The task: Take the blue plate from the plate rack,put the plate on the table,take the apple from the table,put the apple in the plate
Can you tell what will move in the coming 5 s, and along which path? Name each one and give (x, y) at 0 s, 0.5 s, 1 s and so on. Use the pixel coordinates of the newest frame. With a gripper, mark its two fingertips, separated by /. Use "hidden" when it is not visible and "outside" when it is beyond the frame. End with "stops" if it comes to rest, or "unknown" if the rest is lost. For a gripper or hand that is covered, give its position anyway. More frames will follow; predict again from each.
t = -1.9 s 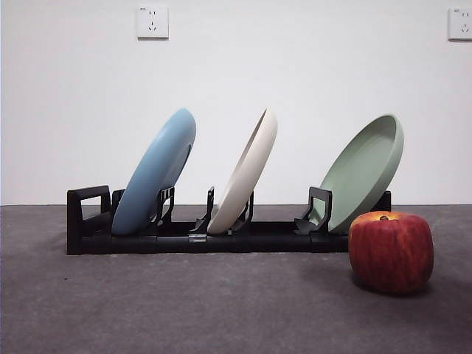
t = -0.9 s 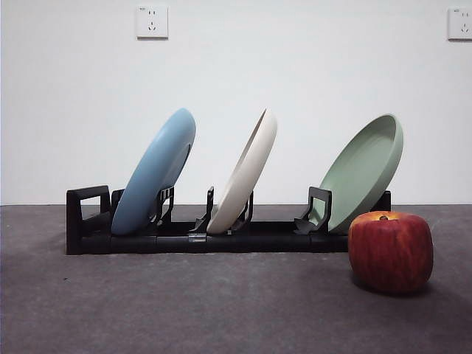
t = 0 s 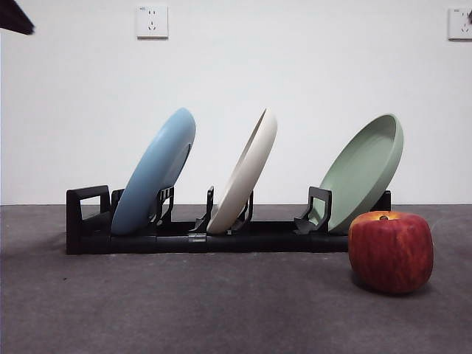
blue plate: (154, 173) (154, 173) (154, 173) (151, 148) (128, 58) (84, 20) (133, 153) (178, 267) (184, 284) stops
left gripper: (32, 31)/(55, 0) (95, 56)/(120, 30) (159, 116)/(186, 103) (171, 102)/(185, 100) (157, 20)/(167, 19) outside outside (230, 275)/(241, 284) (249, 294)/(264, 308) outside outside
right gripper: (469, 21)/(471, 41) (442, 37)/(471, 58) (442, 37)/(471, 58) (443, 38)/(471, 58) (443, 38)/(471, 59) (444, 38)/(471, 59) (444, 39)/(471, 59) (444, 40)/(471, 60) (411, 80)/(460, 99) (362, 186)/(441, 187) (353, 280)/(435, 257)

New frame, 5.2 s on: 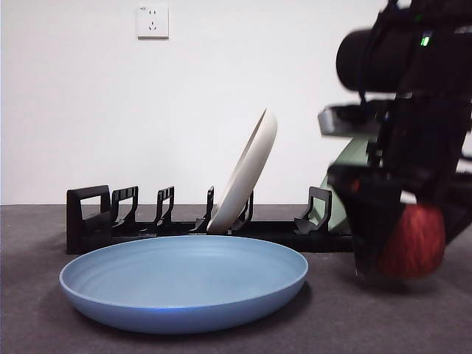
red apple: (405, 240) (266, 106) (209, 227) (202, 245) (195, 248) stops
right gripper: (362, 274)/(438, 251) (215, 127)/(285, 140) (162, 258)/(240, 244) (157, 268)/(237, 257) (163, 188)/(253, 197) (217, 7)/(296, 50) outside outside (417, 43)/(471, 69) (423, 52)/(471, 77) (424, 55)/(471, 80)

